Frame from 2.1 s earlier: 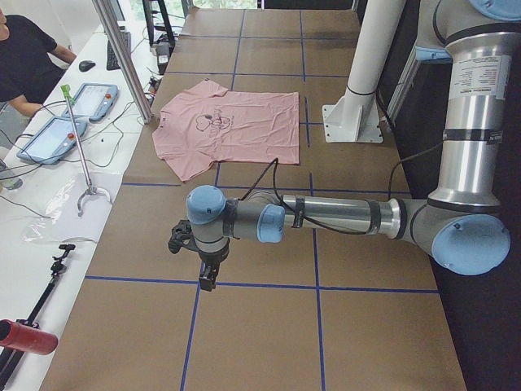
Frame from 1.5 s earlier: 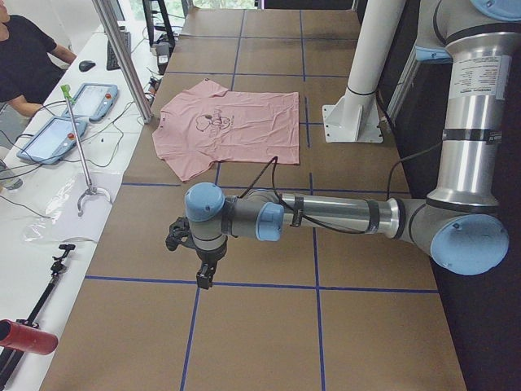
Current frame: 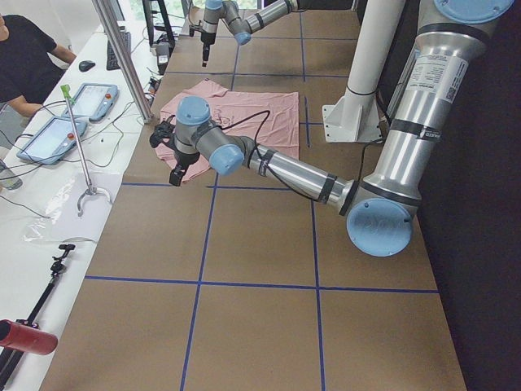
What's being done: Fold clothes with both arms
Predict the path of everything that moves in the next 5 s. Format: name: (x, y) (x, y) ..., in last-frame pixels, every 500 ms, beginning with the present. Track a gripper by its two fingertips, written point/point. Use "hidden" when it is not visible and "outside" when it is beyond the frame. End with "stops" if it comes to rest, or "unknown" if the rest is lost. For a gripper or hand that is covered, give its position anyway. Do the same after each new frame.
robot's left gripper: (177, 185)/(190, 165) (177, 178)/(188, 158) (177, 177)/(188, 157) (177, 177)/(189, 157) (177, 178)/(189, 158) (177, 178)/(188, 158) (177, 179)/(189, 159) (177, 178)/(188, 157) (179, 172)/(189, 152) (195, 162)/(199, 144) (185, 175)/(187, 159)
robot's right gripper: (203, 67)/(203, 60) (206, 83)/(205, 75) (206, 84)/(206, 77) (206, 84)/(206, 78) (205, 82)/(205, 82) (201, 82)/(201, 81) (200, 93)/(200, 93) (196, 99)/(196, 98) (198, 102)/(197, 95) (209, 91)/(211, 82) (224, 74)/(227, 66)

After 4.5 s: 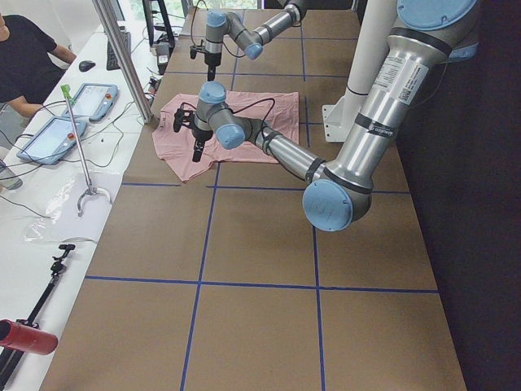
robot's left gripper: (195, 162)/(199, 144) (186, 175)/(187, 158) (182, 184)/(184, 168) (183, 184)/(184, 170) (182, 178)/(183, 175) (182, 174)/(182, 174) (180, 150)/(180, 150) (188, 125)/(188, 125) (193, 123)/(193, 123) (201, 124)/(201, 113) (225, 128)/(225, 112)
robot's right gripper: (209, 92)/(210, 83) (223, 75)/(226, 67) (230, 70)/(234, 62) (233, 68)/(237, 60) (234, 67)/(238, 60) (235, 67)/(238, 60) (235, 68)/(238, 60) (236, 69)/(239, 61) (236, 69)/(240, 61) (239, 69)/(243, 62) (260, 80)/(263, 72)

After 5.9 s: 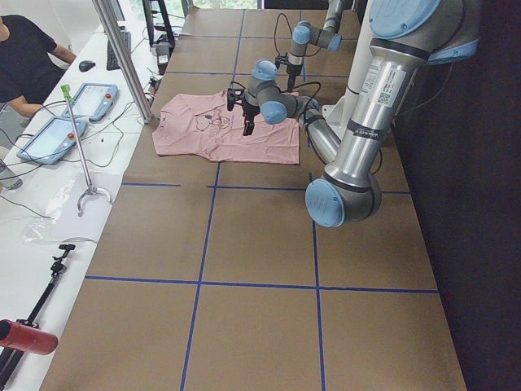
robot's left gripper: (244, 135)/(244, 118) (245, 135)/(245, 117) (245, 134)/(245, 117) (245, 134)/(245, 116) (246, 135)/(246, 118) (252, 138)/(251, 121) (282, 150)/(275, 134) (295, 161)/(286, 148) (297, 167)/(289, 153) (297, 166)/(291, 157) (294, 160)/(294, 160)

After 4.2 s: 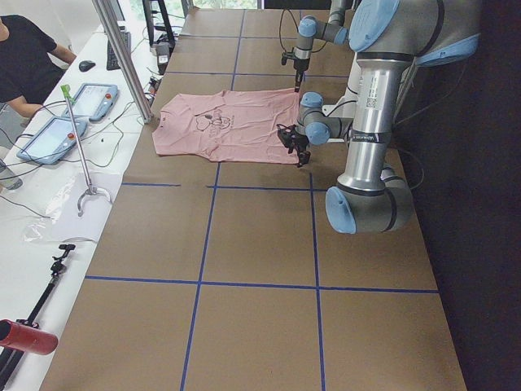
pink T-shirt: (227, 126) (228, 126) (230, 125) (235, 123) (242, 123) (250, 124) (255, 125) (247, 126) (241, 126) (238, 126) (235, 126)
robot's left gripper: (298, 167)/(290, 154) (296, 164)/(292, 159) (294, 159)/(294, 159) (298, 149)/(298, 148) (322, 135)/(322, 135) (338, 123)/(338, 123) (314, 124)/(314, 124) (276, 127)/(276, 127) (234, 140)/(234, 139) (220, 153)/(220, 153) (215, 156)/(215, 155)
robot's right gripper: (295, 92)/(295, 92) (295, 92)/(295, 92) (295, 92)/(295, 91) (299, 87)/(299, 87) (313, 78)/(313, 78) (319, 74)/(319, 74) (292, 73)/(292, 73) (258, 75)/(258, 75) (234, 79)/(234, 79) (217, 84)/(217, 84) (212, 86)/(213, 86)

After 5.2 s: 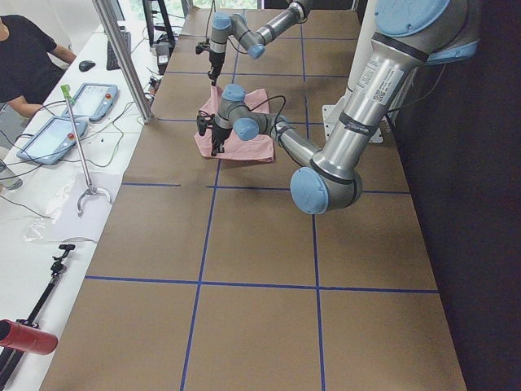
robot's left gripper: (213, 156)/(213, 156) (210, 154)/(210, 153) (208, 155)/(208, 154) (207, 154)/(207, 154) (207, 153)/(207, 152) (208, 154)/(207, 150) (210, 156)/(207, 141) (213, 147)/(209, 132) (214, 145)/(211, 130) stops
robot's right gripper: (212, 86)/(213, 86) (213, 87)/(213, 86) (211, 85)/(212, 85) (211, 85)/(211, 85) (211, 86)/(211, 86) (210, 88)/(214, 85) (217, 86)/(223, 80) (239, 87)/(244, 82) (250, 93)/(255, 86) (255, 96)/(260, 88) (257, 96)/(260, 90)

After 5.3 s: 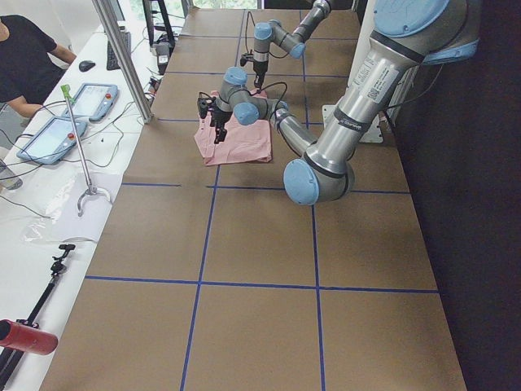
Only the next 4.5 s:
pink T-shirt: (234, 128) (245, 123) (256, 118) (268, 114) (280, 110) stops
robot's left gripper: (215, 144)/(212, 128) (217, 143)/(213, 128) (218, 143)/(215, 128) (224, 142)/(220, 126) (233, 137)/(228, 122) (269, 134)/(262, 120) (295, 144)/(284, 133) (294, 149)/(283, 138) (293, 148)/(284, 138) (288, 144)/(286, 141)
robot's right gripper: (257, 94)/(258, 92) (264, 88)/(264, 88) (288, 88)/(288, 88) (317, 86)/(318, 85) (322, 84)/(323, 79) (310, 83)/(312, 75) (302, 83)/(304, 75) stops

